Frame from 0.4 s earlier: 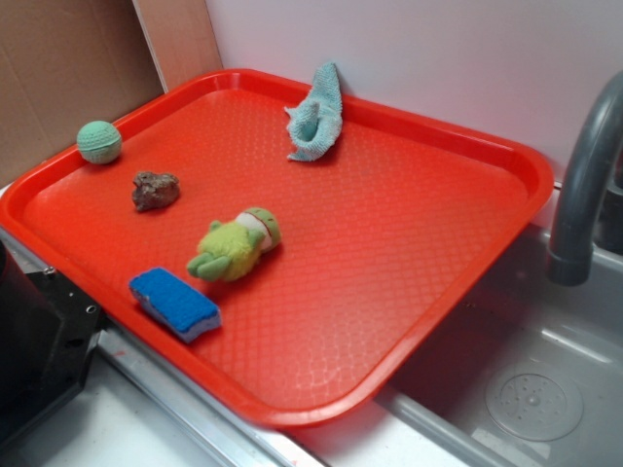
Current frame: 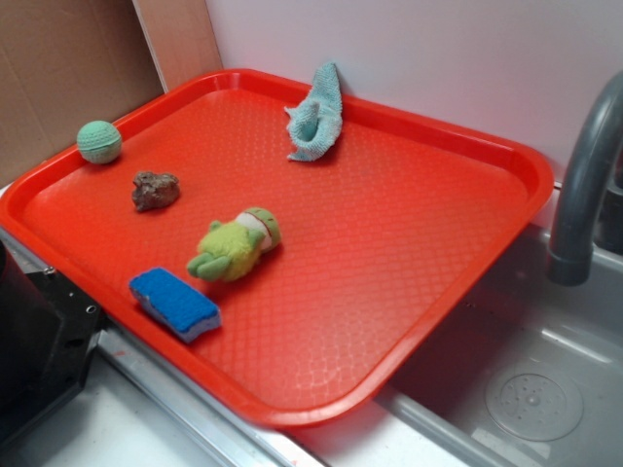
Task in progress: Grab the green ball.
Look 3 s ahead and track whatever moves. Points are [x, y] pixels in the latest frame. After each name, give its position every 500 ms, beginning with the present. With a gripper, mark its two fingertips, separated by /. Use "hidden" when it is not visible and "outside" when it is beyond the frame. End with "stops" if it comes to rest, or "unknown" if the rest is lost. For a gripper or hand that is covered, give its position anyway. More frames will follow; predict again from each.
green ball: [99, 142] [99, 142] [99, 142] [99, 142] [99, 142] [108, 132] [141, 88]
robot's right gripper: outside/[47, 12] [58, 80]/[130, 89] [91, 98]/[166, 89] [95, 106]/[165, 93] [79, 141]/[143, 126] [91, 165]/[138, 153] [117, 128]/[156, 123]

